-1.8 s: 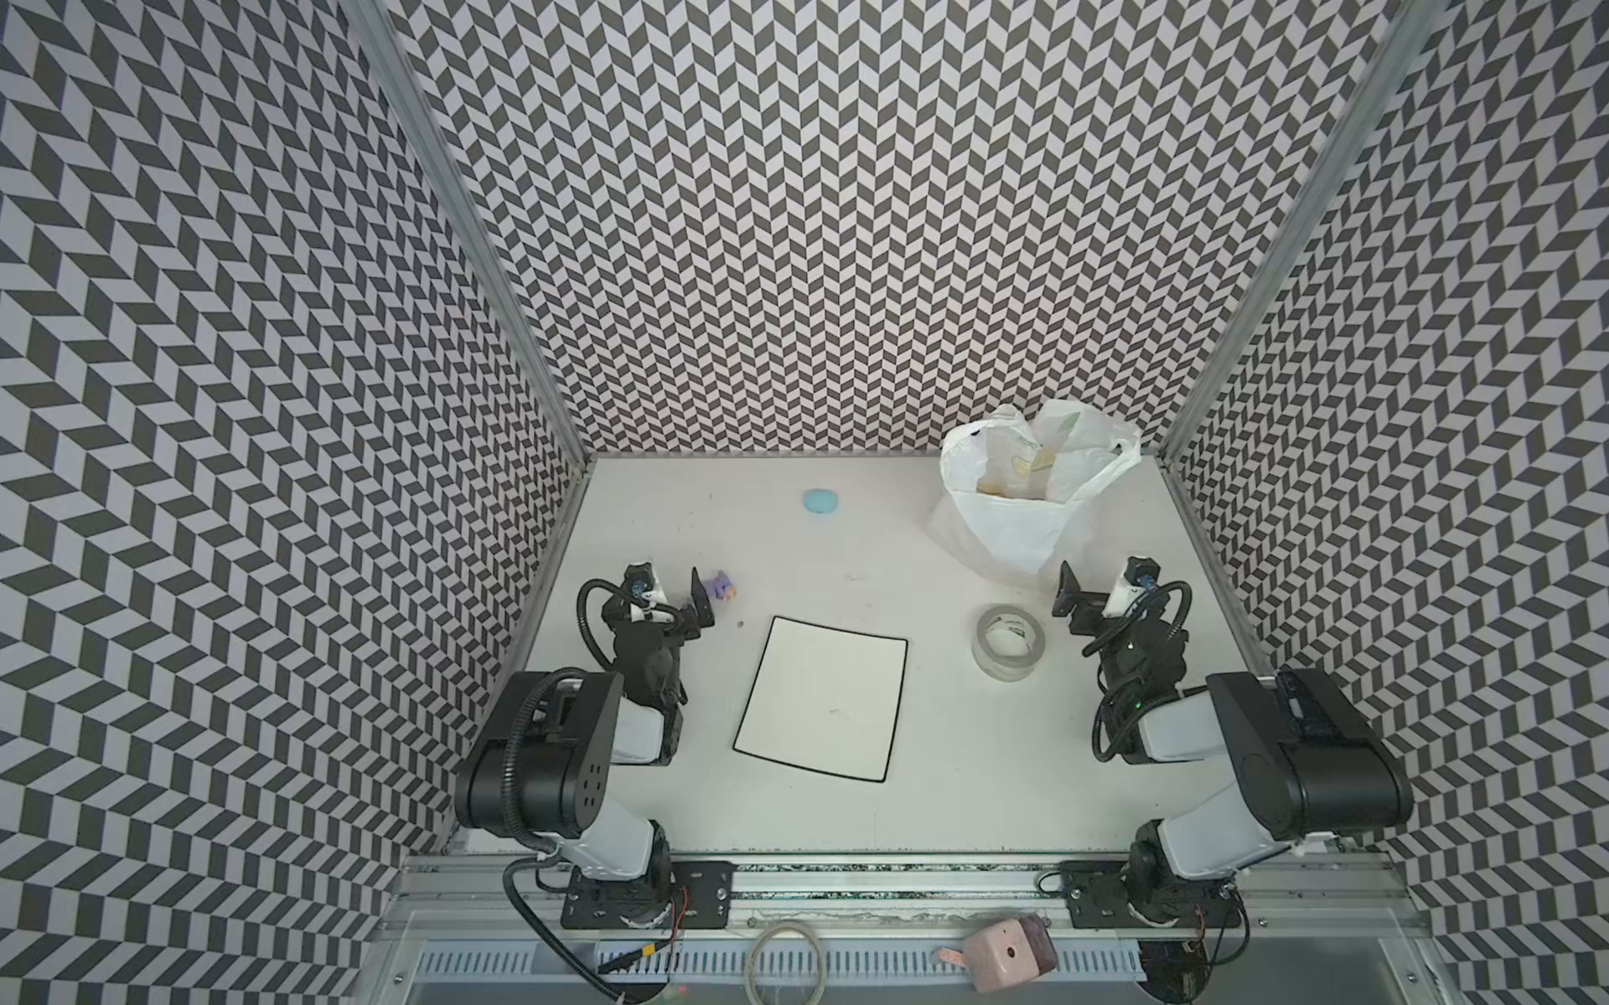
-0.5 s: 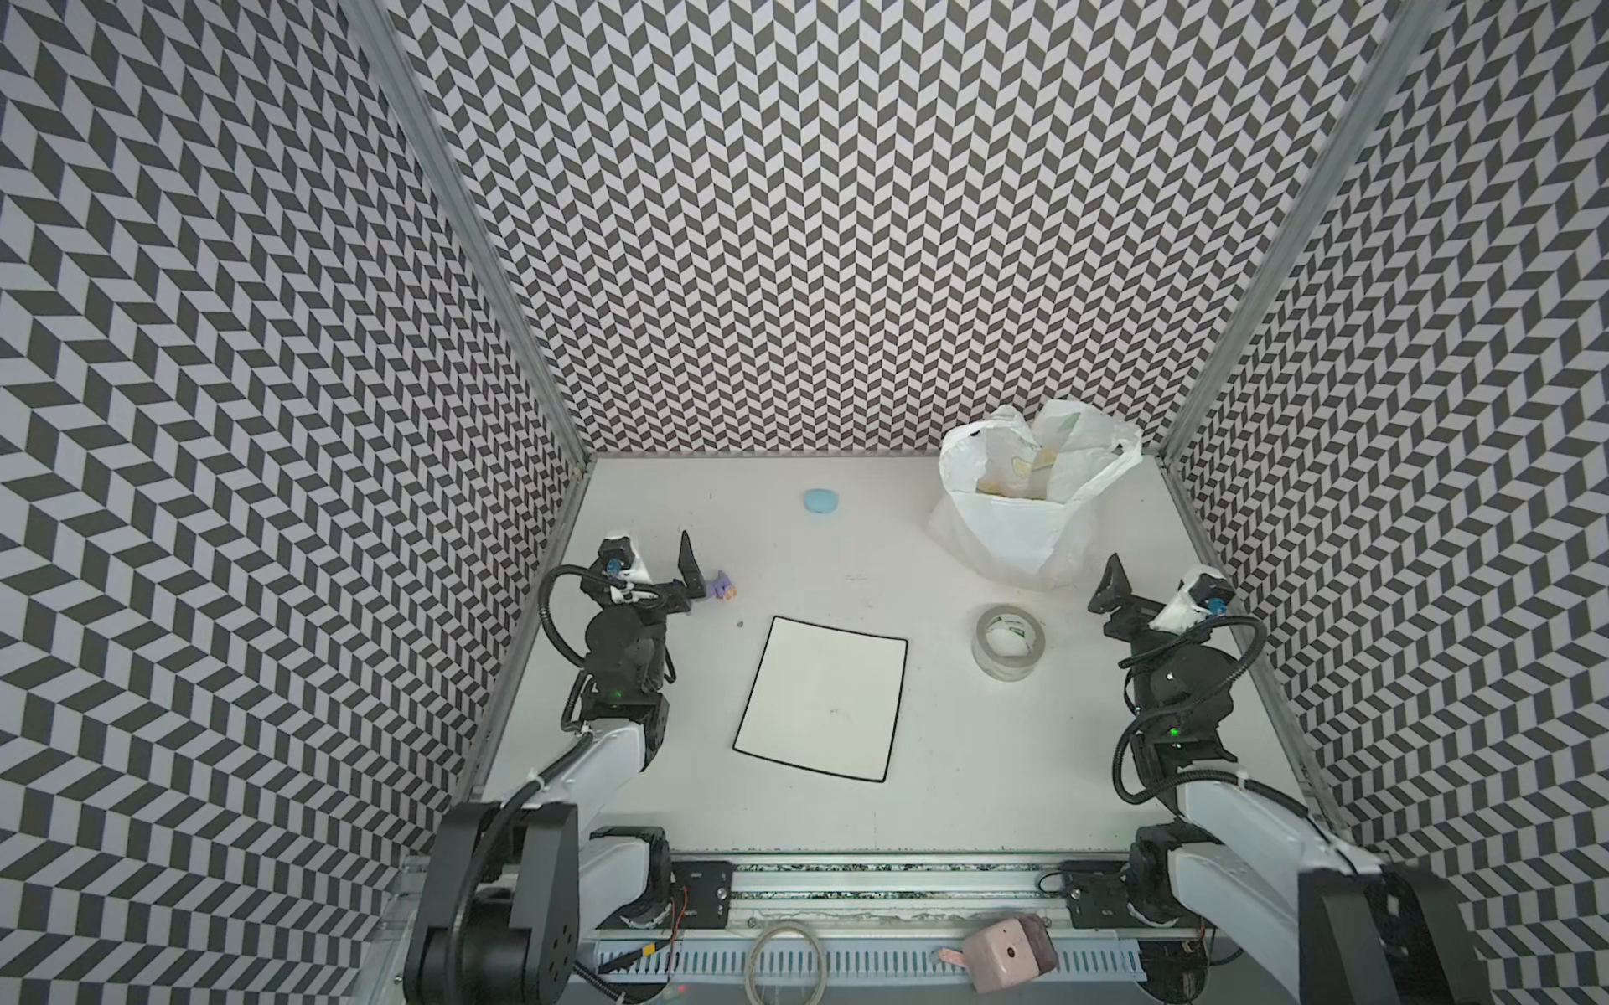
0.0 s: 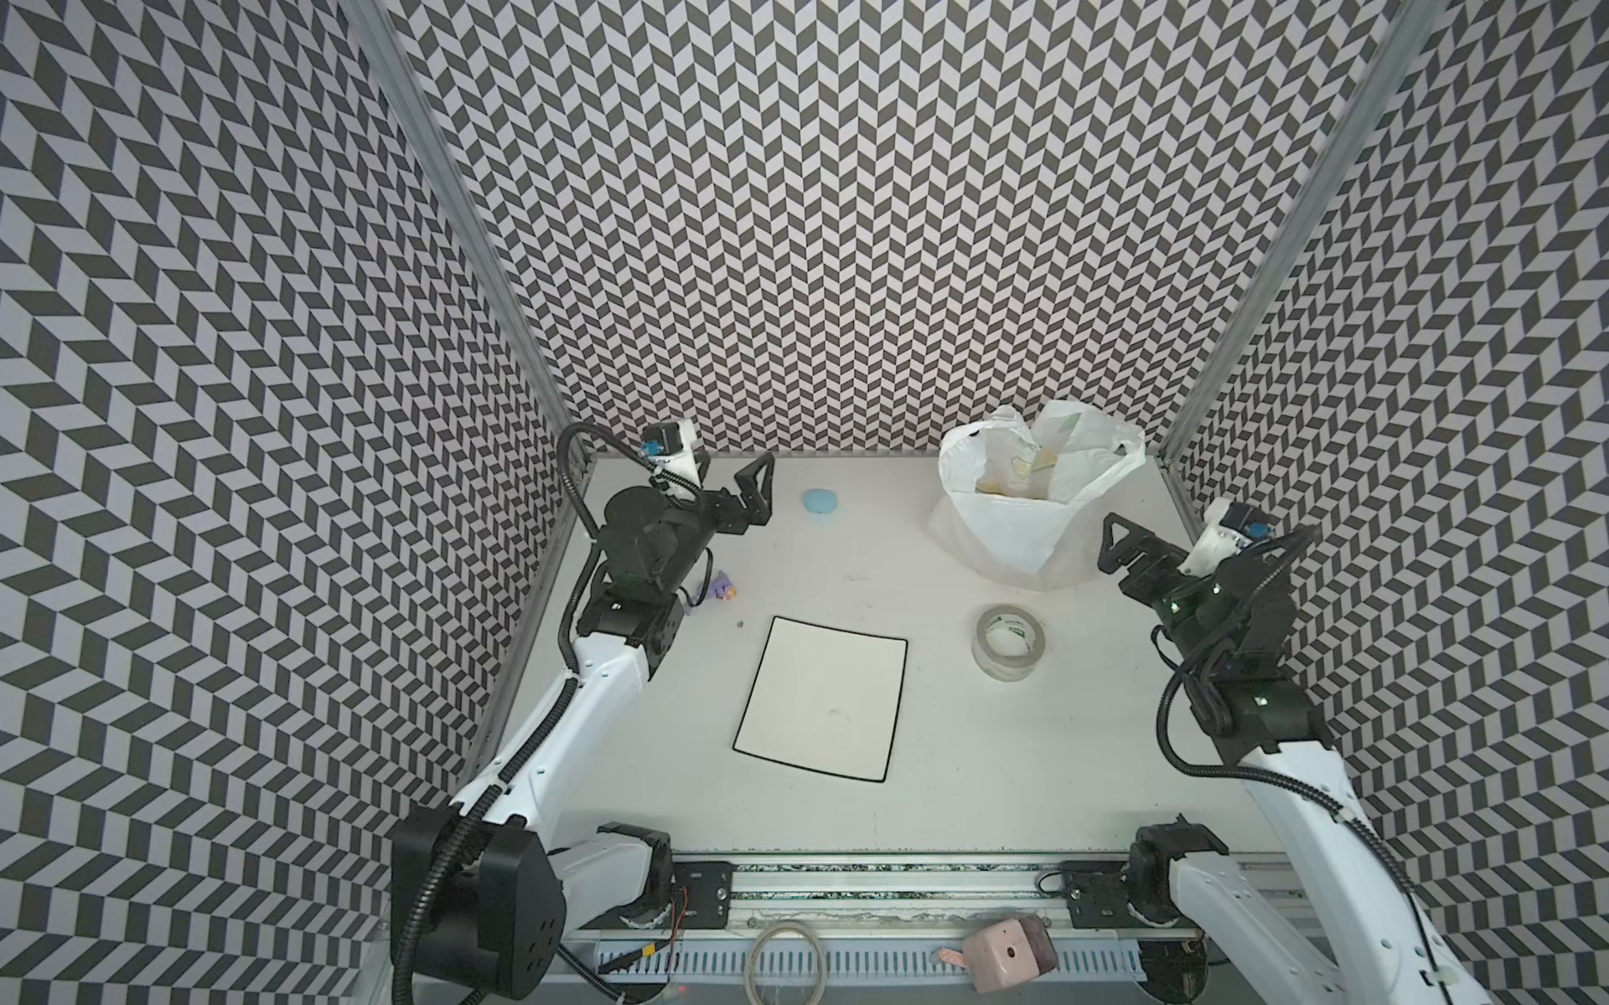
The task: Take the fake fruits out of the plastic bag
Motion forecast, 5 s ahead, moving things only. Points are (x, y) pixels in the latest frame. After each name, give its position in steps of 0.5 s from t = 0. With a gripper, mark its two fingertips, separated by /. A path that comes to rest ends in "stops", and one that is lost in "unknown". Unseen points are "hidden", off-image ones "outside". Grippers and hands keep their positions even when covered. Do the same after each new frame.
white plastic bag: (1031, 490) (1031, 490) (1031, 490) (1014, 483) (982, 477) (947, 512) (943, 544) (941, 548) (942, 544) stops
left gripper: (711, 457)/(772, 452) (885, 432)/(902, 422) (983, 452)/(998, 460) (941, 412)/(951, 418) (894, 380)/(899, 385) (858, 462)/(863, 467) (849, 539)/(854, 544) (843, 552)/(848, 557) (837, 547)/(842, 552) (829, 558)/(851, 559) (853, 524)/(871, 539)
right gripper: (1109, 515)/(1139, 528) (1086, 447)/(1114, 440) (1079, 457)/(1086, 450) (1053, 428)/(1060, 420) (1022, 408)/(1027, 400) (1007, 507)/(1012, 499) (1021, 545)/(1041, 533) (985, 537)/(1010, 522) (916, 547)/(933, 532) (874, 501)/(885, 491) (857, 495)/(869, 486)

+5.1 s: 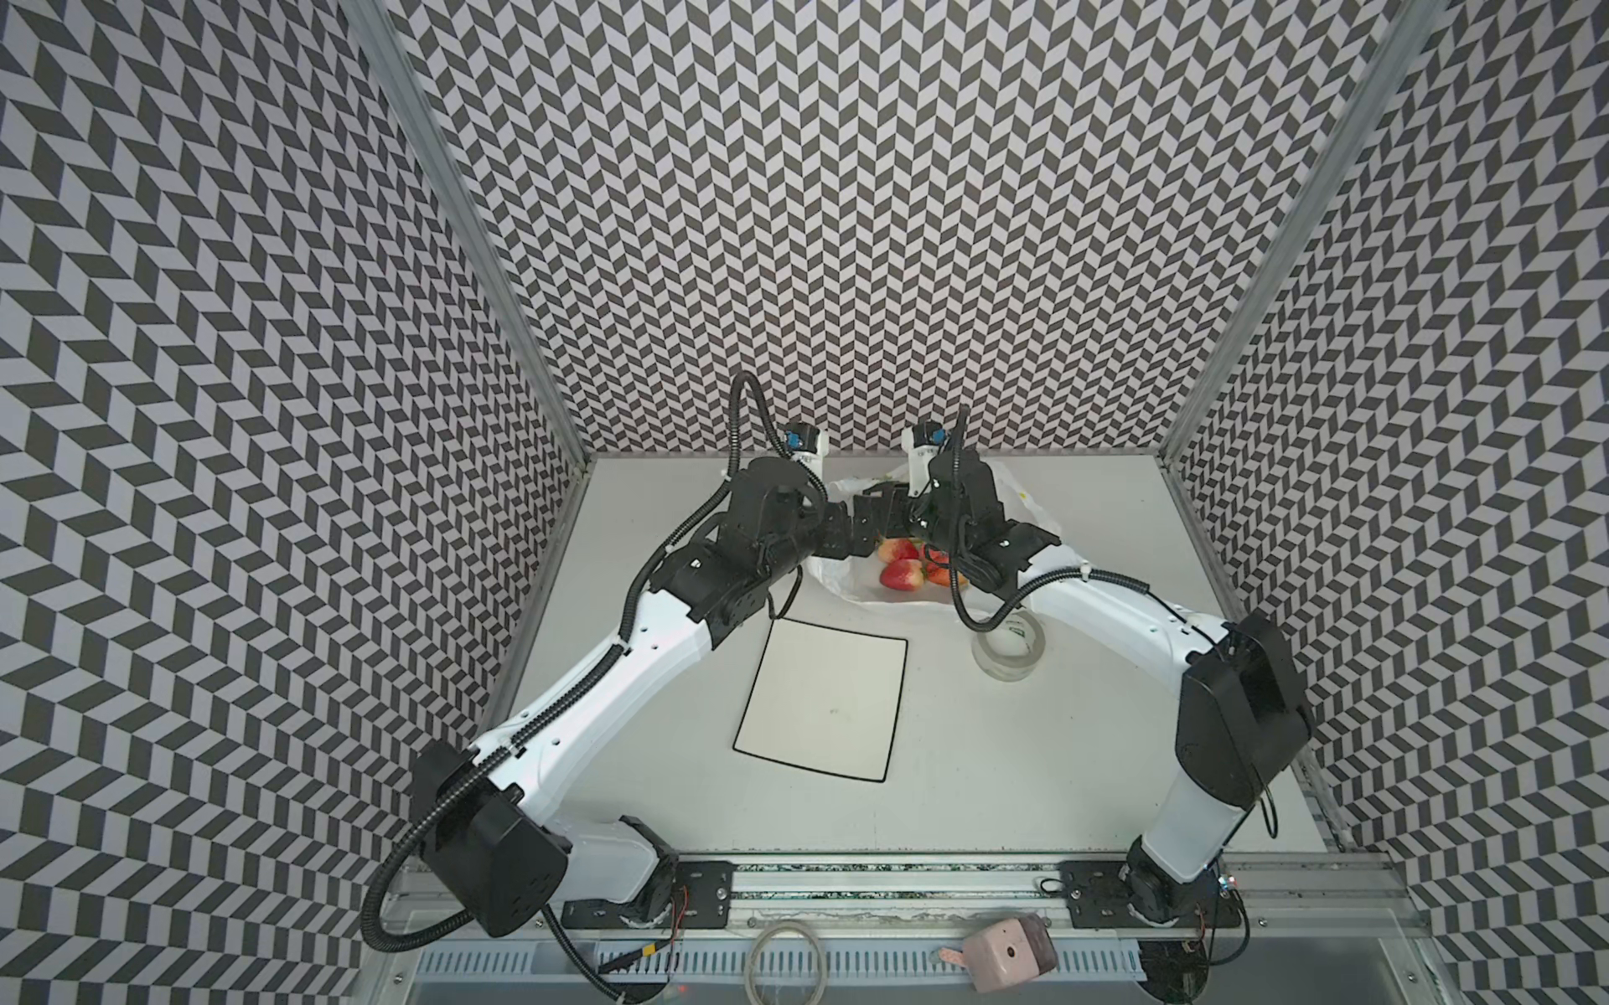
white plastic bag: (933, 538) (938, 538) (935, 562) (935, 573) (932, 576) (929, 571) stops
red fake strawberry: (900, 573) (900, 573) (900, 575) hidden hidden (895, 578) (895, 579) (903, 583) (911, 580) (892, 629) (864, 729)
left gripper: (862, 510)/(877, 530) (853, 518)/(860, 530) (845, 537)/(850, 545) stops
right gripper: (855, 500)/(867, 490) (893, 555)/(901, 545) (906, 621)/(912, 610) (884, 583)/(898, 567) (872, 569)/(894, 550) (874, 575)/(900, 555) (880, 577)/(905, 561) (890, 582)/(913, 566) (899, 580)/(922, 560) (874, 624)/(908, 612) (846, 736)/(876, 714)

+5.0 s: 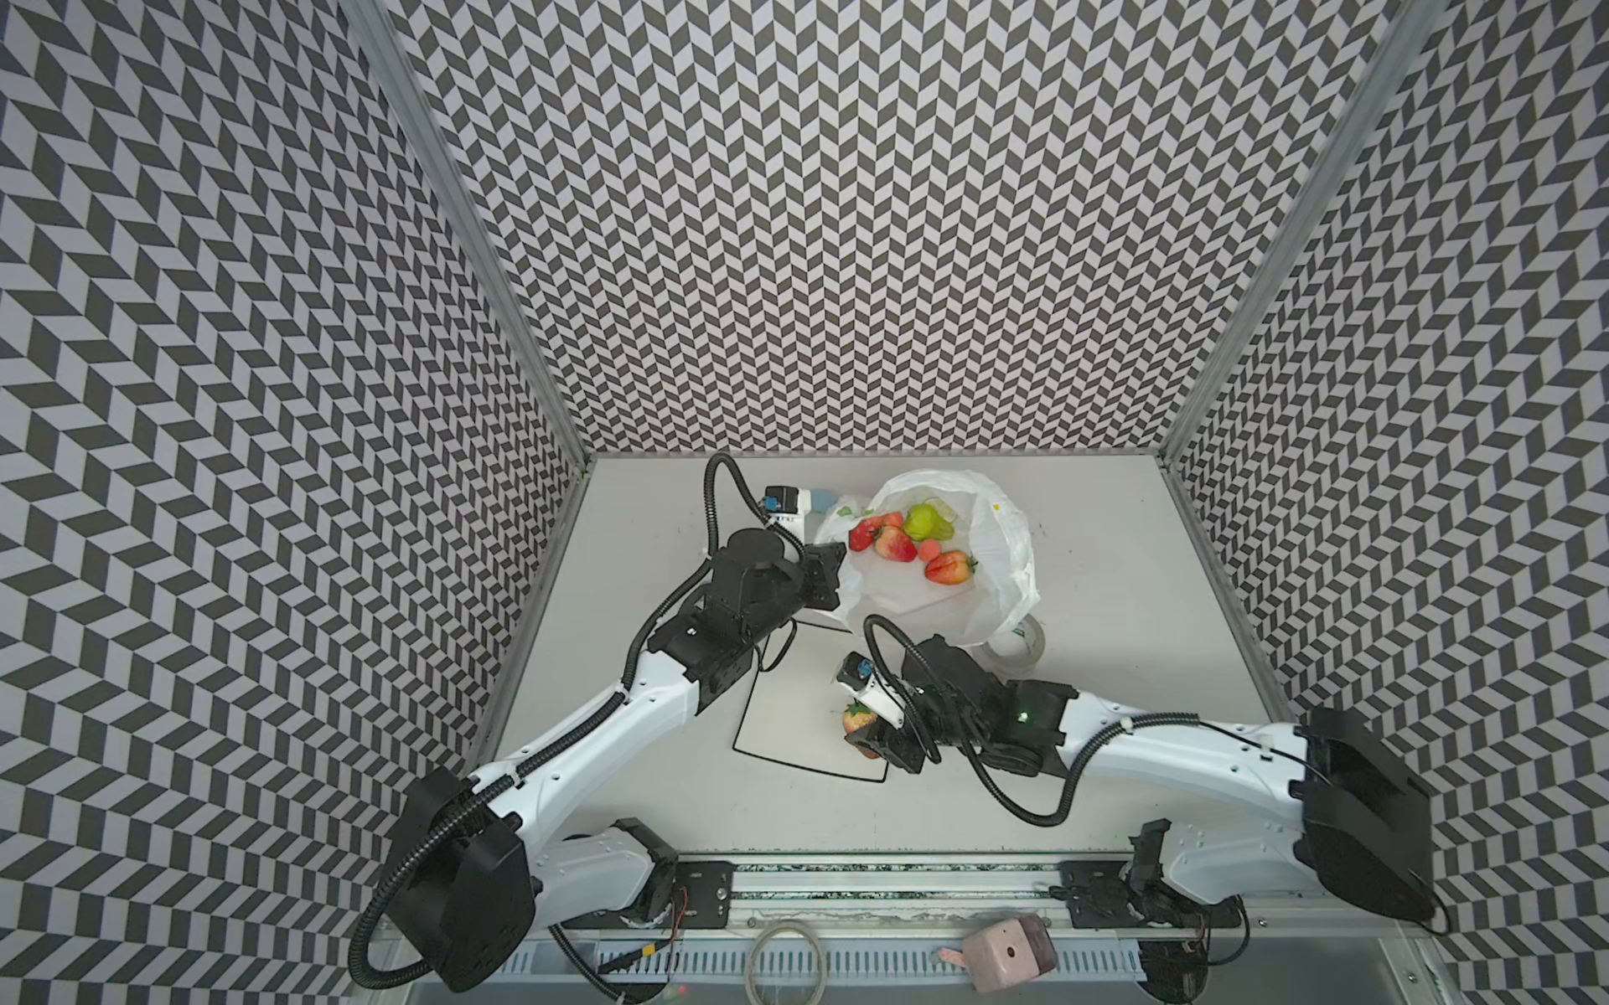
red-orange fake strawberry: (948, 568) (948, 568) (948, 568) (948, 568) hidden hidden hidden hidden hidden hidden (894, 605)
right gripper: (847, 736)/(877, 714) (835, 740)/(861, 715) (833, 733)/(866, 707) (843, 704)/(883, 679) (873, 621)/(899, 594) (883, 580)/(910, 554) (911, 571)/(940, 547) (933, 568)/(959, 548) (933, 570)/(957, 551) (910, 582)/(941, 564) (874, 623)/(915, 604)

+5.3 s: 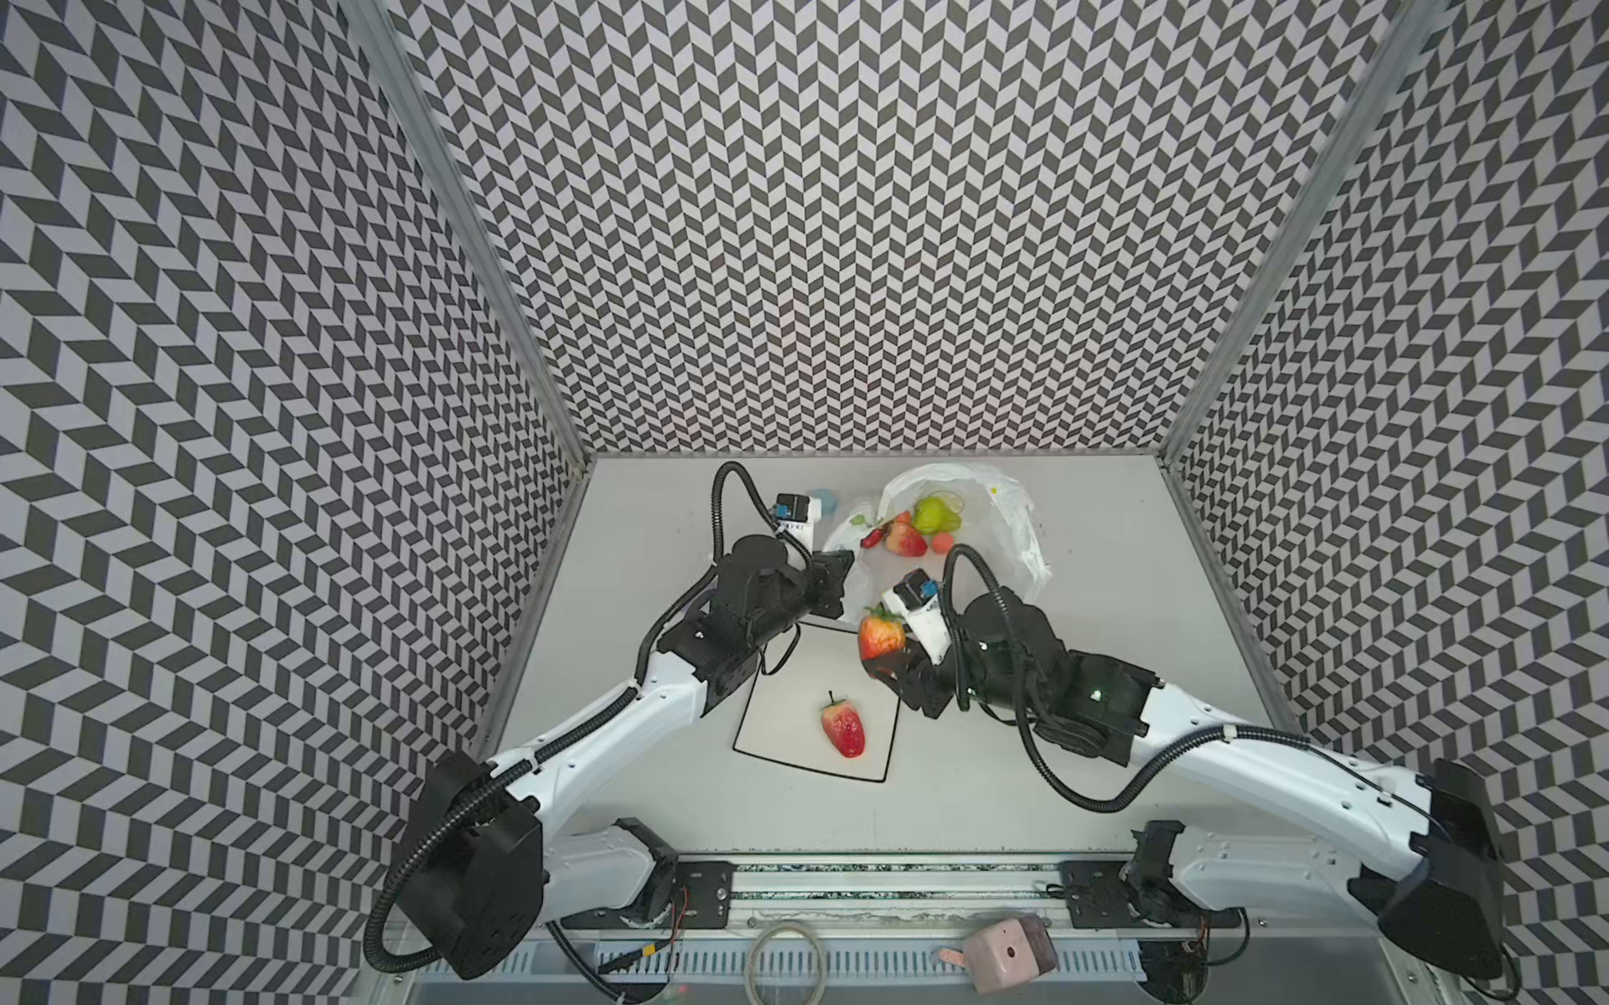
red-orange fake strawberry: (882, 641) (880, 697) (870, 706) stops
right gripper: (865, 663)/(902, 638) (867, 722)/(898, 692) (862, 726)/(886, 695) (860, 722)/(882, 692) (863, 718)/(889, 686) (878, 677)/(914, 645) (894, 602)/(917, 571) (885, 563)/(911, 536) (885, 554)/(912, 528) stops

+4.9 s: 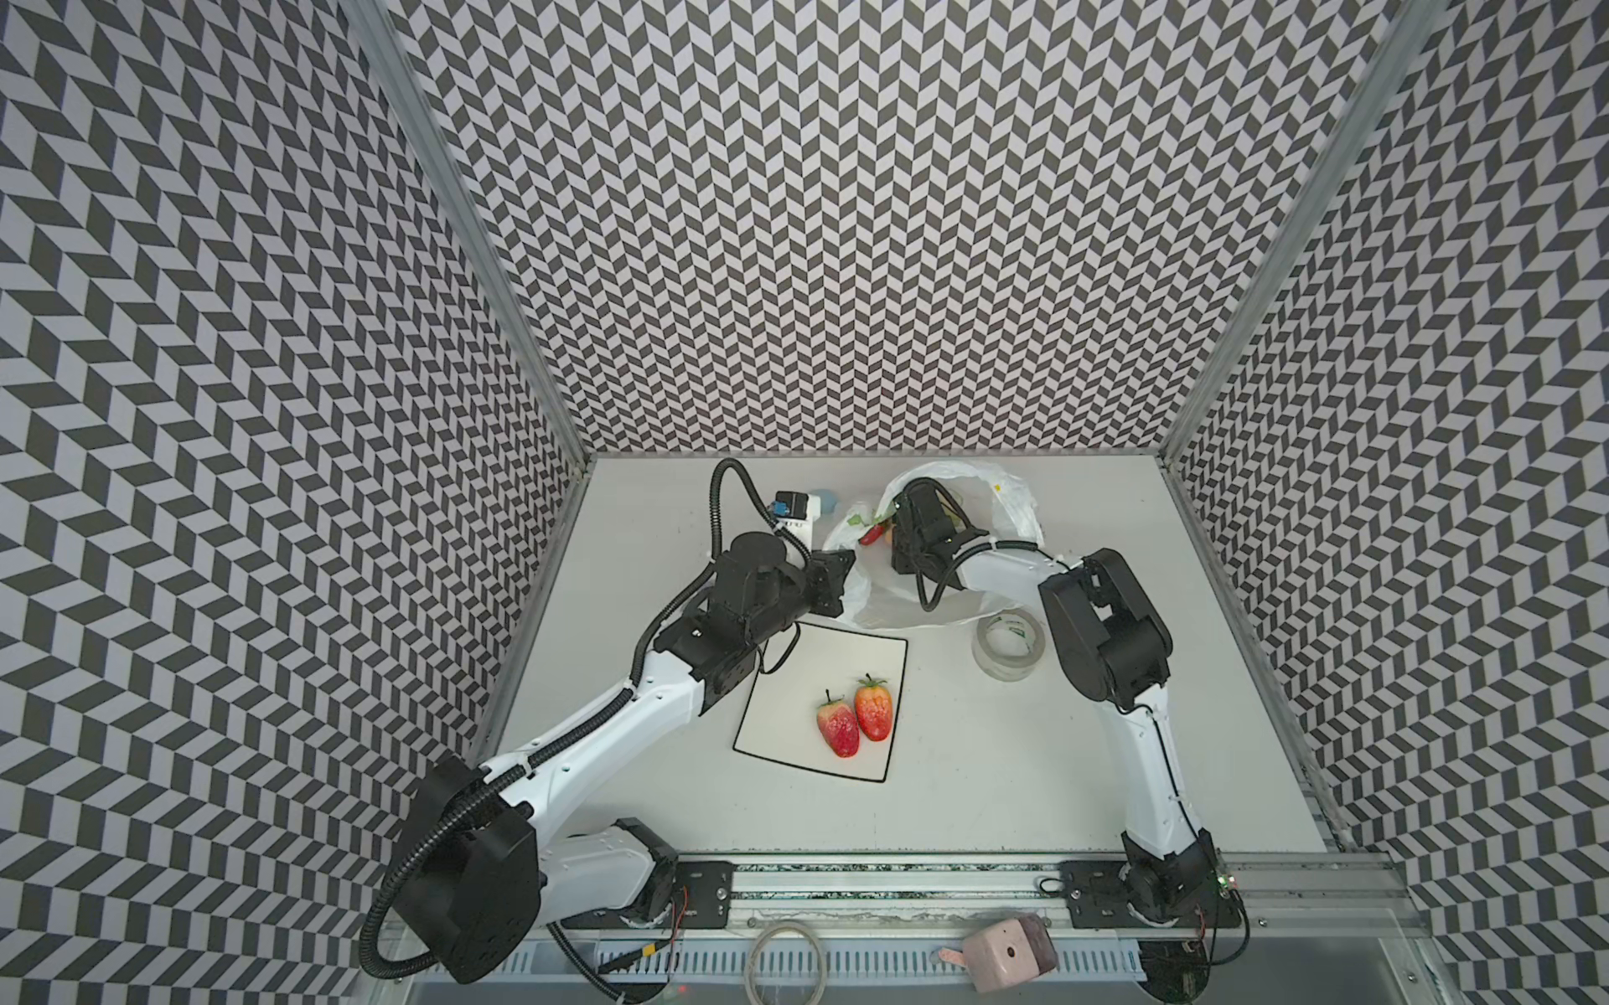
red-yellow fake strawberry: hidden (908, 545) (930, 564) (927, 551) (909, 570) (881, 648) (828, 732) (804, 736) stops
red-yellow fake strawberry: (875, 533) (875, 533) (885, 535) (918, 533) stops
green fake pear: (945, 513) hidden (945, 527) (975, 550) hidden (977, 555) stops
small pink fake cherry: hidden (900, 523) (910, 530) (938, 533) hidden (938, 570) stops
right gripper: (893, 550)/(915, 528) (898, 553)/(920, 530) (915, 562)/(941, 547) (909, 550)/(944, 542) (892, 581)/(932, 568) (870, 676)/(905, 647) (826, 759)/(849, 724) (802, 759)/(824, 725) (800, 759)/(823, 722) (823, 710)/(855, 675) (866, 625)/(898, 596)

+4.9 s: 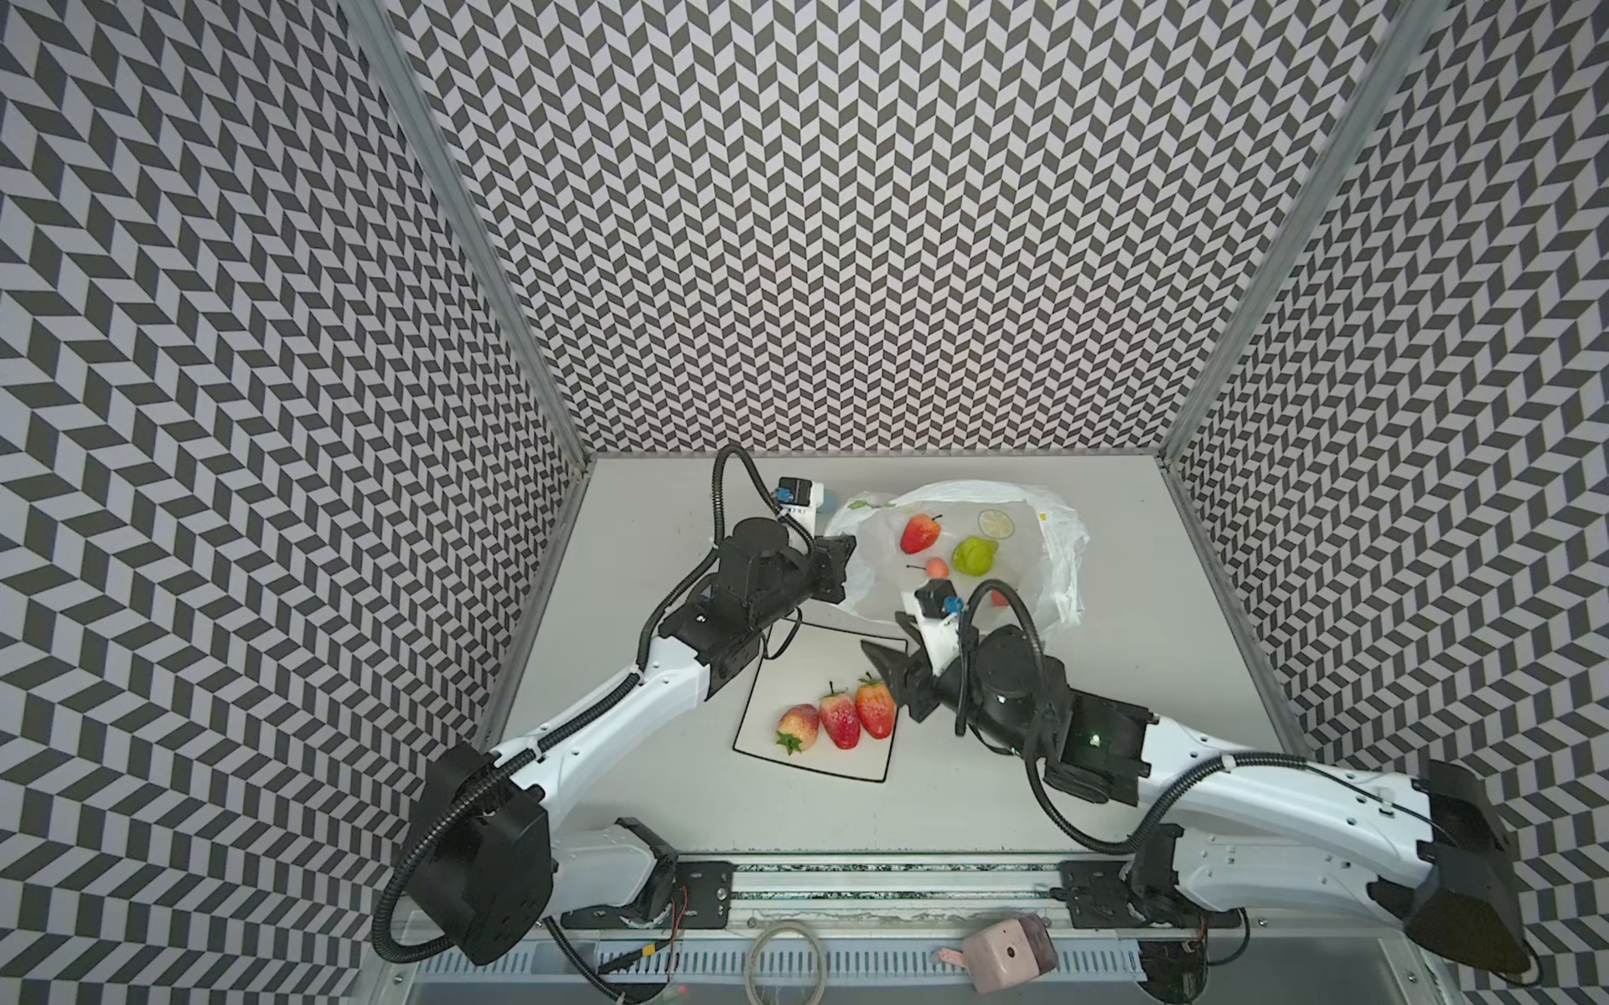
red-yellow fake strawberry: (920, 533) (920, 533) hidden hidden hidden hidden (915, 548) (909, 556) (859, 640) (812, 682) (792, 671)
green fake pear: (973, 555) (973, 555) hidden hidden hidden (950, 530) stops
small pink fake cherry: (1003, 593) (1003, 593) hidden hidden hidden hidden hidden hidden hidden (975, 565) (975, 565)
small pink fake cherry: (938, 570) hidden hidden (915, 570) hidden (900, 576) stops
right gripper: (860, 643)/(898, 616) (882, 575)/(898, 540) (898, 545)/(920, 518) (890, 548)/(918, 520) (888, 545)/(915, 523) (890, 548)/(916, 528) (897, 548)/(926, 536) (889, 559)/(929, 551) (843, 652)/(880, 635) (799, 697)/(832, 674) (774, 681)/(807, 658)

